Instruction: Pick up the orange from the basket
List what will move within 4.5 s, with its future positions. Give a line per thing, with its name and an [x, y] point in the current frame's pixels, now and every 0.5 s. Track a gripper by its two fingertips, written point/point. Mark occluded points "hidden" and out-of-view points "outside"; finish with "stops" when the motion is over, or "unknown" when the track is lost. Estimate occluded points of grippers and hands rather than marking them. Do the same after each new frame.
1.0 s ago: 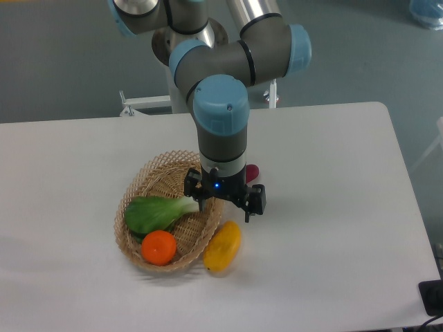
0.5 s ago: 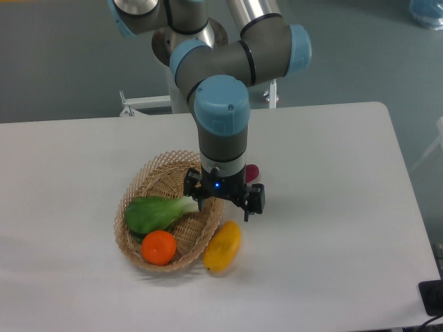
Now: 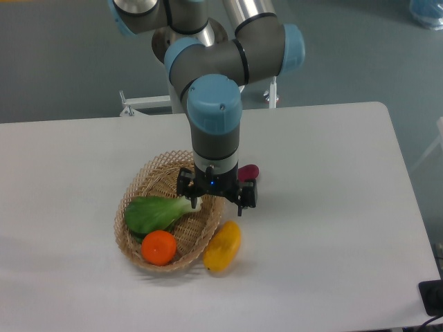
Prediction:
orange: [159, 248] [159, 248] [159, 248] [159, 248] [158, 248] [157, 249] [160, 248] [180, 238] [228, 212] [262, 196]
gripper: [239, 211]/[197, 204] [211, 227]/[171, 220] [183, 243]/[145, 236] [176, 246]/[139, 238] [177, 248]/[140, 240] [174, 250]/[143, 243] [172, 250]/[145, 244] [192, 241]/[164, 233] [248, 210]/[219, 198] [283, 196]/[253, 184]

